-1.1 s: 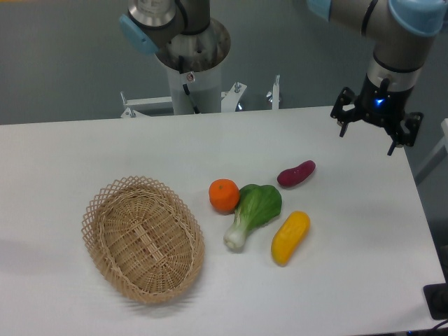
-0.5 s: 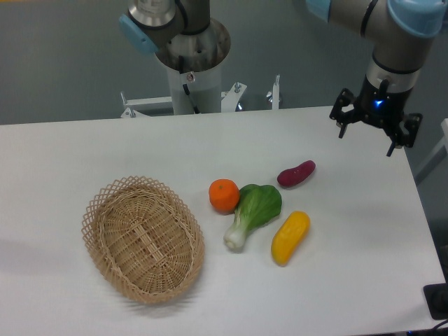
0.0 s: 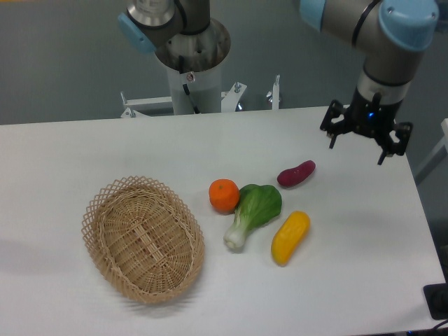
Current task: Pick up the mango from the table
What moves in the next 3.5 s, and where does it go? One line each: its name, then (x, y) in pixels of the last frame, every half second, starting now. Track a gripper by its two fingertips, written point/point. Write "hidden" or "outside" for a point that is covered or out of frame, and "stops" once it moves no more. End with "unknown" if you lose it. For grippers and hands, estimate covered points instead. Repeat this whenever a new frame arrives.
yellow mango: (290, 237) (290, 237) (290, 237) (290, 237) (290, 237) (290, 237) (296, 239) (311, 242)
gripper: (379, 159)/(335, 144) (351, 193)/(308, 183) (346, 223)/(304, 215) (322, 232)/(285, 223) (315, 230)/(279, 220) (311, 232)/(277, 223) (307, 228)/(293, 224) (322, 232)/(307, 230)

